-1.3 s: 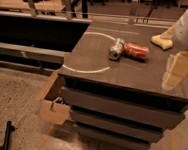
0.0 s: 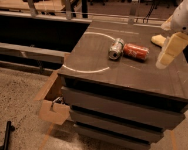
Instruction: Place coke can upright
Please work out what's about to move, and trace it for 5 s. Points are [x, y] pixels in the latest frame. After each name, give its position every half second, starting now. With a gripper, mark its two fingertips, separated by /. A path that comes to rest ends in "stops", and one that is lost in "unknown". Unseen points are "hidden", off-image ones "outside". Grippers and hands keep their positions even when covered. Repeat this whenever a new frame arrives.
red coke can: [136, 52] [136, 52] [136, 52] [136, 52] [136, 52] [136, 52] [136, 52] [136, 51] [137, 51] [139, 43] [141, 36]
robot gripper: [160, 67]/[162, 27] [155, 58]/[161, 22] [152, 56]/[160, 23] [147, 57]/[156, 27] [139, 59]/[150, 33] [133, 59]/[143, 35] [127, 59]/[136, 37] [128, 58]/[135, 43] [129, 57]/[135, 44] [131, 49]/[137, 36] [132, 42]/[138, 30]

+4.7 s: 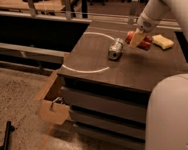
red coke can: [140, 41] [143, 35] [148, 37] [152, 41] [152, 44] [152, 48] [150, 50] [150, 51] [151, 52] stops
robot gripper: [131, 47]/[137, 34] [134, 40]/[140, 28] [139, 41]/[144, 29] [142, 44]/[147, 33] [143, 46]/[147, 36] [144, 48]/[148, 40] [143, 50]/[147, 42] [143, 50]/[147, 43] [144, 52]/[148, 44] [148, 56]/[154, 43] [151, 60]/[160, 41]

